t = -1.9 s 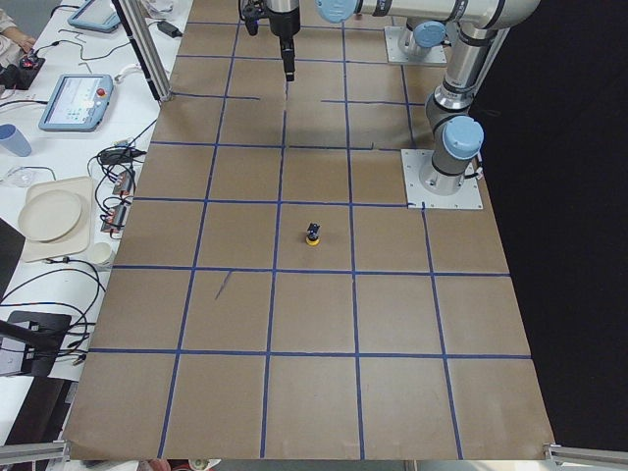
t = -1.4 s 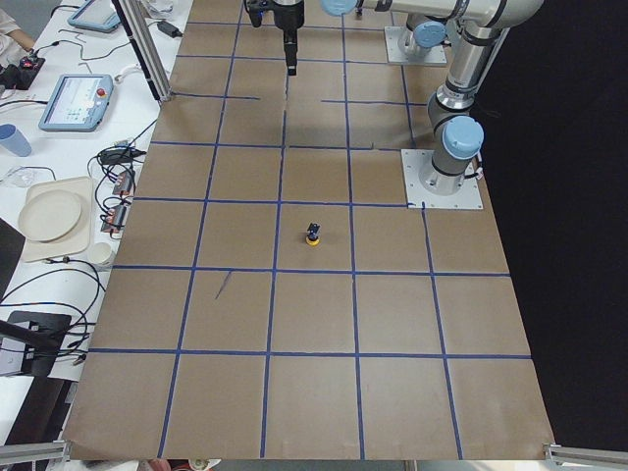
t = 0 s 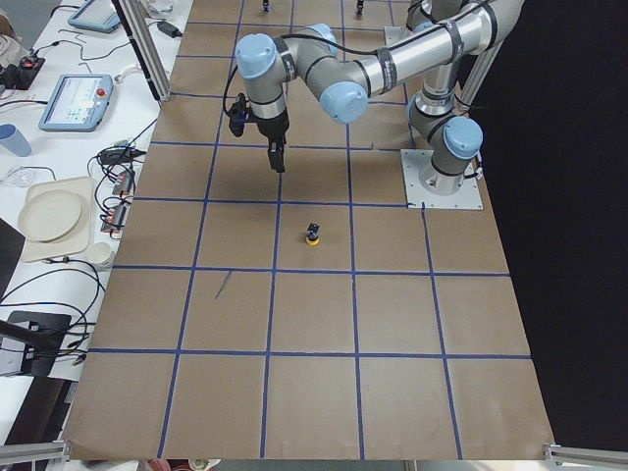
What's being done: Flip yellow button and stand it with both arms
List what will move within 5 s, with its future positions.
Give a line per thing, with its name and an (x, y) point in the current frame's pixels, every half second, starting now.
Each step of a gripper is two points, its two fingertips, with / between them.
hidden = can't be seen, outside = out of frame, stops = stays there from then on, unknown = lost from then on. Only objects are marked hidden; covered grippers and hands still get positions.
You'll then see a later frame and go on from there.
yellow button with black body: (313, 235) (313, 235) (313, 235) (313, 235) (313, 235) (313, 235) (313, 235) (312, 235) (312, 235) (311, 233) (311, 219)
robot's left gripper: (282, 169)/(283, 144) (290, 218)/(296, 192) (300, 236)/(308, 212) (304, 240)/(315, 217) (308, 243)/(319, 221) (308, 242)/(319, 222) (309, 241)/(318, 222) (311, 240)/(318, 222) (310, 236)/(316, 221) (310, 234)/(315, 223) (310, 227)/(314, 217)

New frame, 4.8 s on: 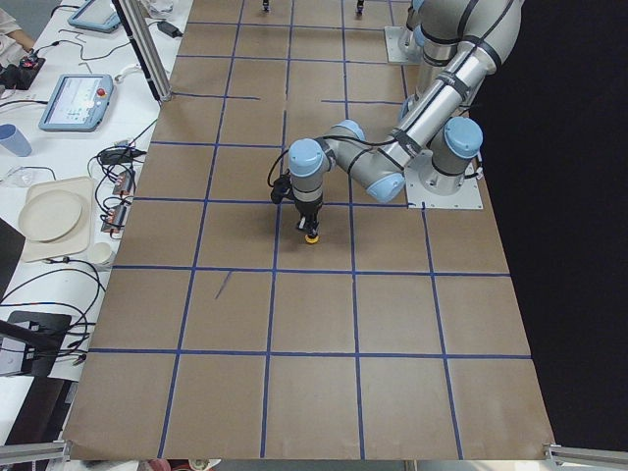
yellow button with black body: (311, 233) (310, 187) hidden hidden hidden hidden hidden hidden hidden hidden hidden
robot's left gripper: (309, 232)/(313, 222) (310, 197)/(314, 187) (299, 125)/(303, 114) (294, 54)/(296, 40) (303, 7)/outside outside stops

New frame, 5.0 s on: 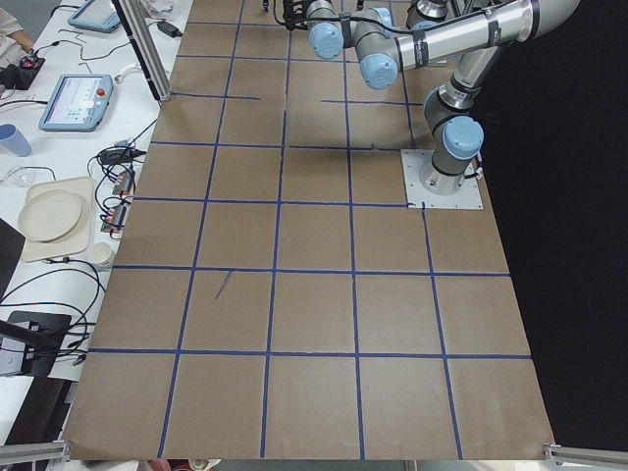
robot's left gripper: outside outside outside outside (311, 3)/outside (294, 42)/(289, 9) (293, 87)/(286, 57) (298, 98)/(292, 74) (289, 83)/(290, 64) (285, 83)/(286, 61) (281, 82)/(281, 61)

